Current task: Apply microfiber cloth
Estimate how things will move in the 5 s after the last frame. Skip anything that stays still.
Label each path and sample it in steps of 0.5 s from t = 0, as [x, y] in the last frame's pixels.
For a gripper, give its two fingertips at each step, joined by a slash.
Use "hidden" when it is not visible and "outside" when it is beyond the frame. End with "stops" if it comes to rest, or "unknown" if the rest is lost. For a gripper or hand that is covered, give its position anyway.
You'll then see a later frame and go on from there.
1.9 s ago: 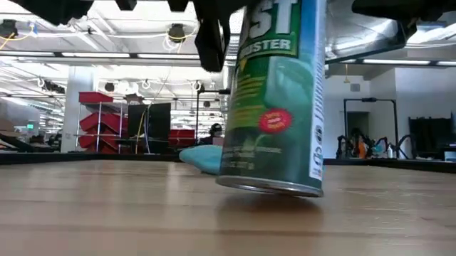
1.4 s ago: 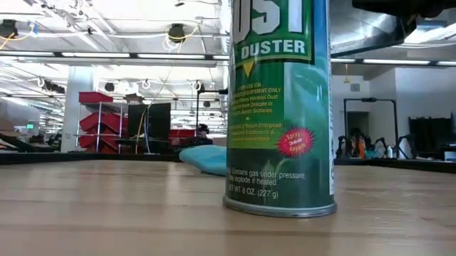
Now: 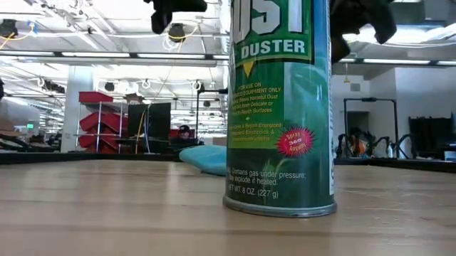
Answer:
teal tablet: hidden [267, 7] [246, 16] hidden hidden hidden hidden hidden hidden [235, 3] [234, 4]
left gripper: outside outside outside outside [240, 4]/[218, 0] [245, 4]/[224, 0] [247, 4]/[229, 0] stops
right gripper: [296, 4]/[299, 7] [281, 1]/[285, 5] [265, 6]/[267, 2] outside outside outside outside outside outside outside outside

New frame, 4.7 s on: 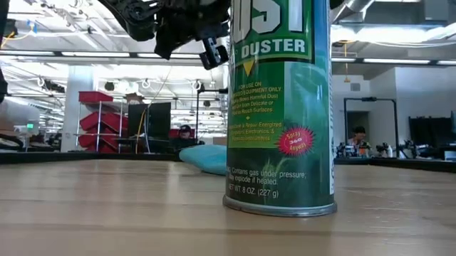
teal tablet: [235, 3] [234, 4] [234, 12] [237, 22] [234, 21] [219, 7] [191, 3] [172, 6] [171, 9] [174, 13] [183, 18]
left gripper: [234, 4]/[231, 0] [230, 4]/[228, 0] [225, 9]/[223, 5] [224, 16]/[224, 13] [218, 15]/[220, 13] [214, 4]/[216, 2] outside outside outside [154, 0]/[156, 1] [162, 5]/[163, 8]

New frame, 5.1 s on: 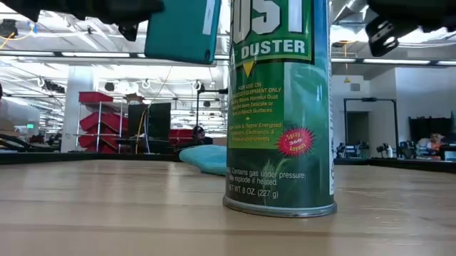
teal tablet: [185, 19] [191, 30] [212, 38] [216, 41] [231, 49] [238, 49] [239, 47] stops
left gripper: [164, 6]/[165, 9] [173, 23]/[174, 26] [195, 35]/[195, 37] [200, 38]/[199, 40] [215, 48]/[213, 49] [223, 46]/[221, 48] [224, 44]/[222, 46] [224, 44]/[222, 46] [223, 43]/[221, 46] stops

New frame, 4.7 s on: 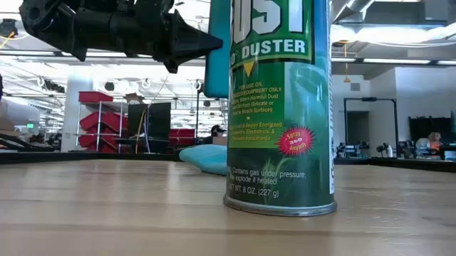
green air duster can: [280, 102] [280, 102] [265, 102] [265, 102] [265, 102] [265, 102] [265, 102] [263, 102] stops
teal tablet: [238, 46] [236, 44] [234, 46] [212, 43] [192, 52] [185, 41] [165, 31] [163, 37] [158, 35] [157, 36] [156, 38]
left gripper: [223, 43]/[221, 45] [222, 39]/[220, 41] [219, 42]/[217, 44] [193, 40]/[192, 42] [177, 46]/[177, 48] [169, 31]/[169, 34] [148, 15]/[149, 18] [147, 21]/[148, 24] [142, 22]/[143, 25] stops

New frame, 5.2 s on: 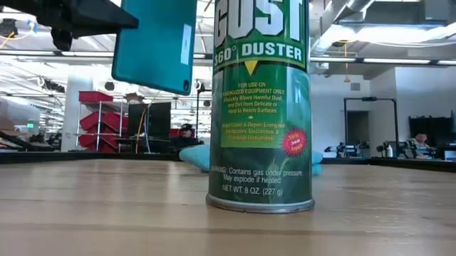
green air duster can: [261, 102] [261, 101] [260, 101] [259, 101] [260, 101] [256, 101] [255, 101] [255, 101] [255, 101] stops
teal tablet: [155, 38] [155, 39] [164, 47] [169, 52] [169, 51] [171, 48] [166, 41] [162, 39] [158, 38] [155, 39] [152, 39]
left gripper: [139, 23]/[140, 26] [139, 24]/[140, 27] [147, 35]/[148, 38] [154, 43]/[155, 45] [155, 42]/[155, 44] [157, 39]/[157, 41] [151, 30]/[151, 32] [146, 27]/[147, 29] [143, 25]/[143, 28] [139, 25]/[140, 28] [135, 25]/[136, 28]

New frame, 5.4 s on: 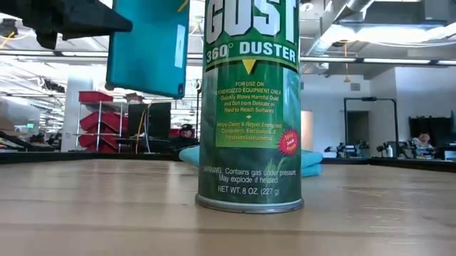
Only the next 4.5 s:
teal tablet: [149, 40] [145, 39] [145, 38] [142, 38] [150, 44] [156, 49] stops
left gripper: [133, 26]/[133, 28] [128, 23]/[129, 25] [128, 22]/[128, 25] [124, 20]/[125, 23] [132, 31]/[133, 34] [139, 38]/[140, 41] stops

